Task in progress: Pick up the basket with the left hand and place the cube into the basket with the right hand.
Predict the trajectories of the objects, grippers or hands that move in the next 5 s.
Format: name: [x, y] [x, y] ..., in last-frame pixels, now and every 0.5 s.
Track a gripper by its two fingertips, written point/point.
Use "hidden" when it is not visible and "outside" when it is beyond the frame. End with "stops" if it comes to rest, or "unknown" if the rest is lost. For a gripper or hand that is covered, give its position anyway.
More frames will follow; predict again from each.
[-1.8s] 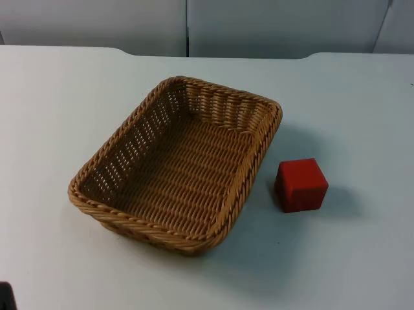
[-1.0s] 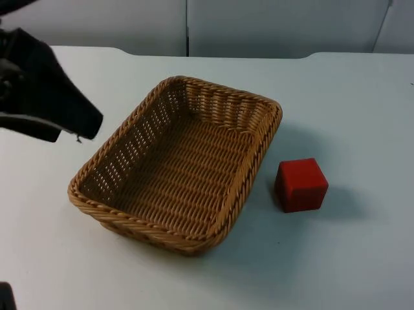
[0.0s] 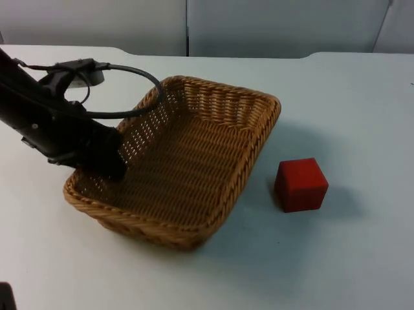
brown wicker basket: [175, 162] [177, 136] [180, 123] [180, 126] stops
red cube: [301, 185] [301, 185] [301, 185] [301, 185] [301, 185] [301, 185] [301, 185] [301, 185] [301, 185] [301, 185] [317, 118]
left gripper: [120, 173]/[100, 170] [122, 145]/[106, 144] [123, 130]/[109, 129] stops
right gripper: outside outside outside outside outside outside outside [309, 164]/[322, 149] [275, 172]/[302, 159] [267, 181]/[302, 171] outside

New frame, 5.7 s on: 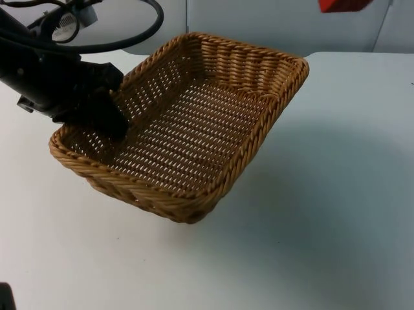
brown wicker basket: [180, 127] [179, 128] [179, 129] [179, 130] [179, 130] [188, 100] [186, 145] [190, 159] stops
red cube: [345, 0] [298, 40] [252, 80] [224, 104] [224, 104] [223, 70] [216, 118] [232, 137] stops
left gripper: [123, 133]/[108, 132] [123, 134]/[108, 133] [122, 134]/[108, 133] [122, 134]/[107, 134] [122, 134]/[107, 134] [132, 115]/[116, 116] [136, 157]/[120, 158] [155, 143]/[102, 152] [136, 70]/[105, 74] outside outside

